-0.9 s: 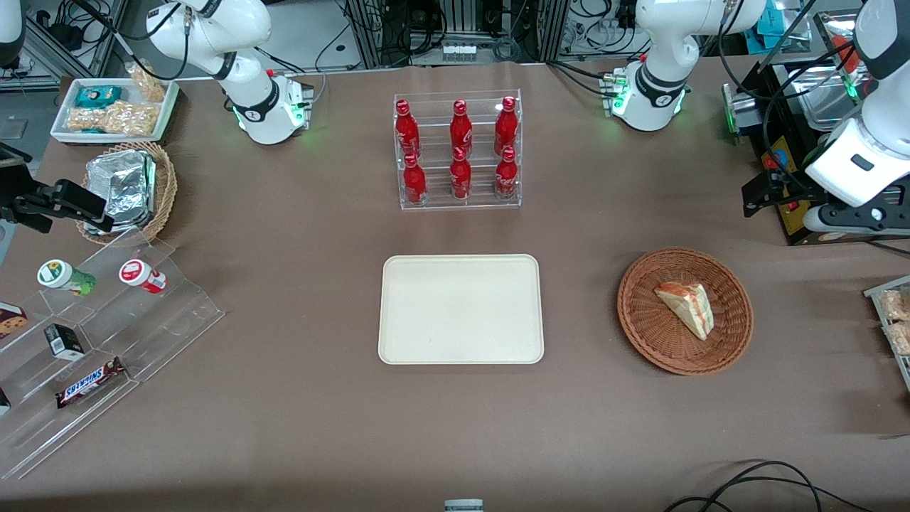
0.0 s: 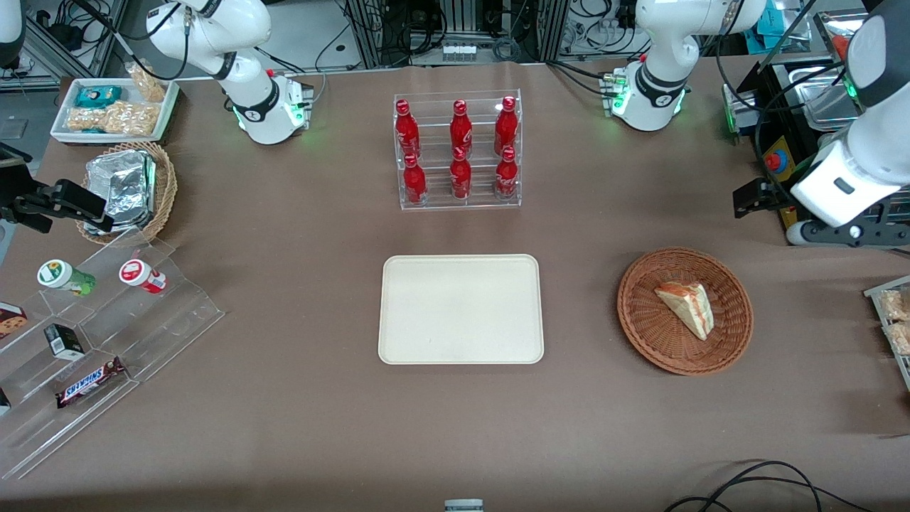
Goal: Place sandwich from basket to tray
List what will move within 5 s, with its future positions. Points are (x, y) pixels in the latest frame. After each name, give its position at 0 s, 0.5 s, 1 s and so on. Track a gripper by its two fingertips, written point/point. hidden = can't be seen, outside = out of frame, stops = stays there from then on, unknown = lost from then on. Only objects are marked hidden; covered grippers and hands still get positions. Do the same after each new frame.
triangular sandwich: (688, 307) (688, 307) (688, 307) (688, 308) (675, 303) (587, 306) (516, 305) (474, 307) stops
gripper: (738, 214)/(795, 216) (701, 277)/(747, 273) (677, 305)/(708, 286) (680, 307)/(695, 292) (675, 295)/(682, 289) (585, 289)/(591, 287) (505, 295)/(511, 294) (467, 290)/(473, 289) (453, 294)/(478, 292) (472, 266)/(517, 259) (573, 274)/(619, 261)

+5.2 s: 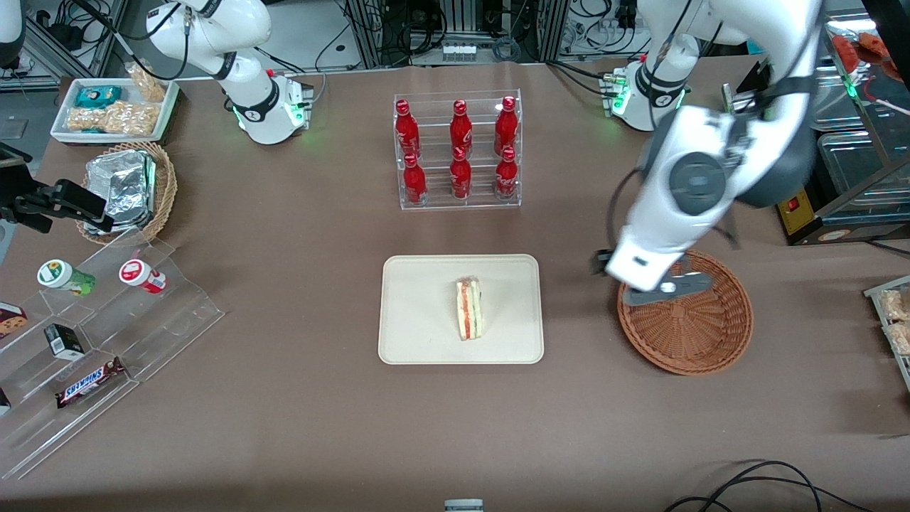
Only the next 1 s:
gripper: (606, 271)/(653, 261) (704, 224)/(756, 222) (754, 212)/(812, 215)

